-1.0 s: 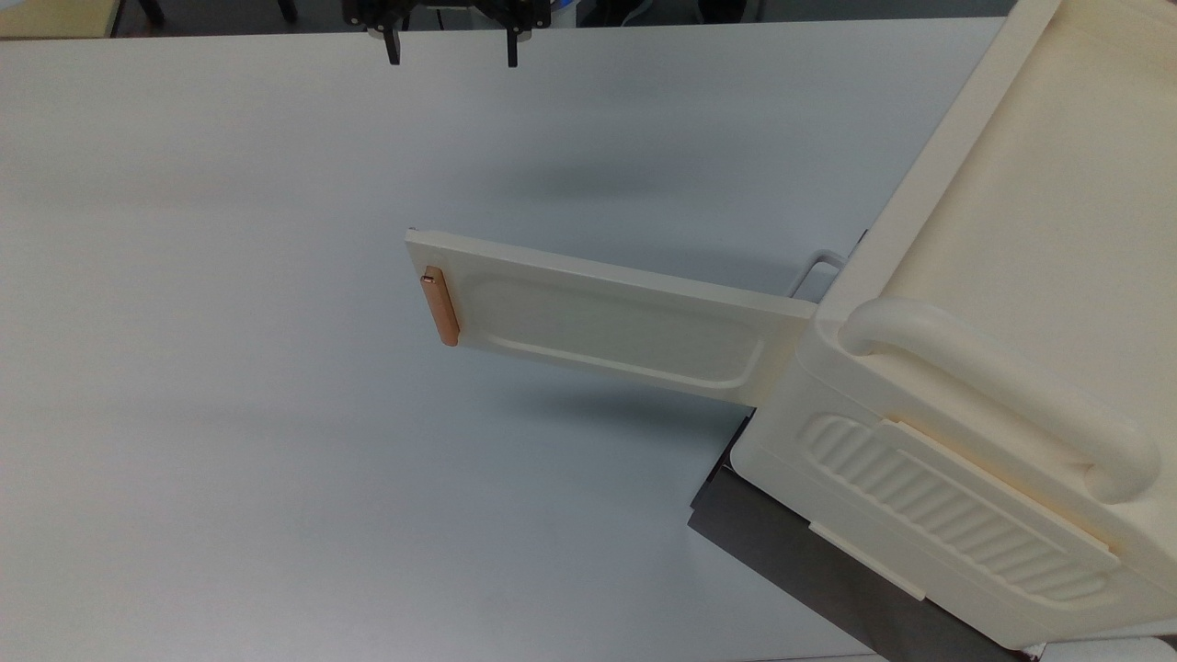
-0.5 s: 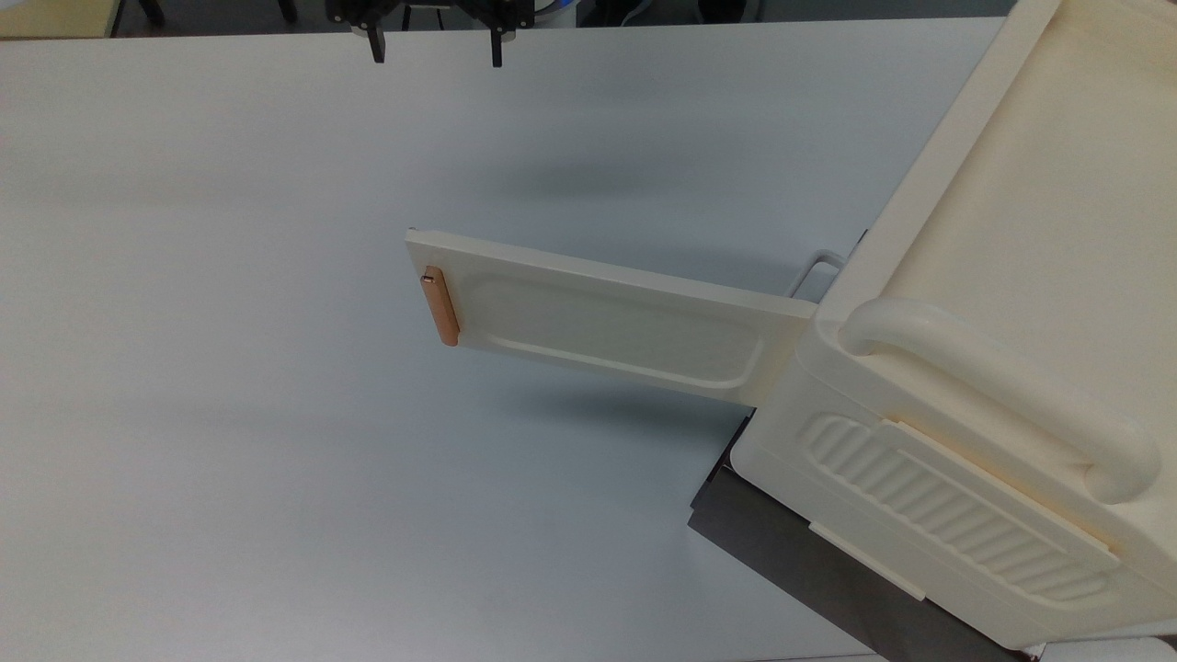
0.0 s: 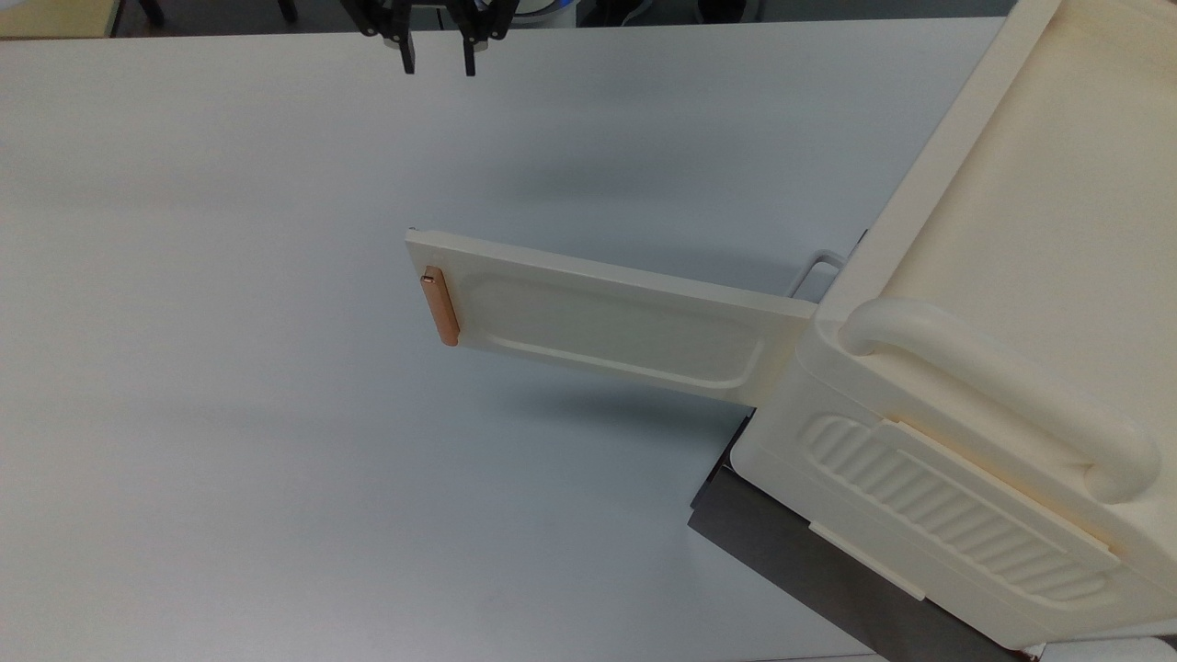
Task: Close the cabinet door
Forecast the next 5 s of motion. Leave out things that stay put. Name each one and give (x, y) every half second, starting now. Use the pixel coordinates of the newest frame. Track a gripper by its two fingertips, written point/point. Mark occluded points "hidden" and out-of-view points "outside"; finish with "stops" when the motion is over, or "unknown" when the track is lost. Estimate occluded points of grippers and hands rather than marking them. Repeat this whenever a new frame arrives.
cream cabinet door with copper handle: (605, 320) (605, 320) (605, 320) (605, 320) (613, 308) (632, 275) (660, 246) (727, 214) (786, 196) (795, 195) (819, 197)
gripper: (413, 67)/(469, 69) (436, 96)/(437, 96) (408, 171)/(410, 171) (383, 243)/(384, 243) (458, 311)/(459, 311) (525, 264)/(526, 264) (604, 226)/(605, 226) (693, 166)/(694, 166) (767, 59)/(768, 59) (771, 61)/(772, 61) (819, 59)/(820, 59)

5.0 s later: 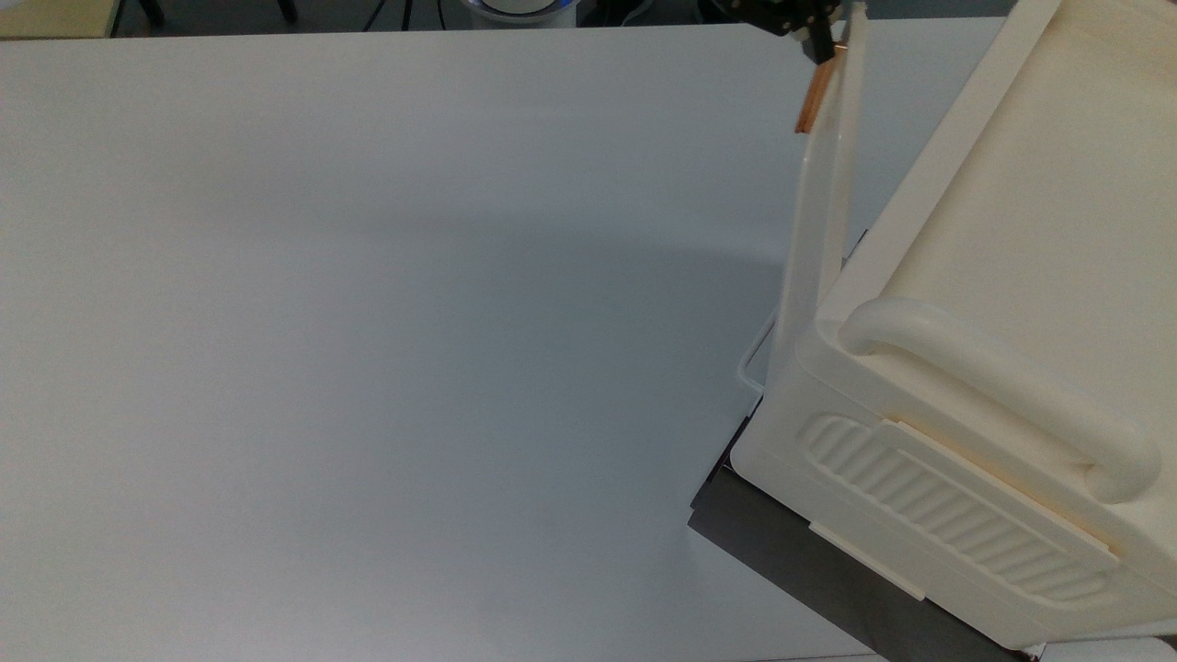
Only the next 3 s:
cream cabinet door with copper handle: (820, 197) (879, 215) stops
gripper: (828, 59)/(829, 58) (906, 93)/(906, 92) (920, 124)/(921, 123) (914, 143)/(915, 142) (627, 173)/(628, 173) (430, 101)/(431, 101) (401, 55)/(449, 61)

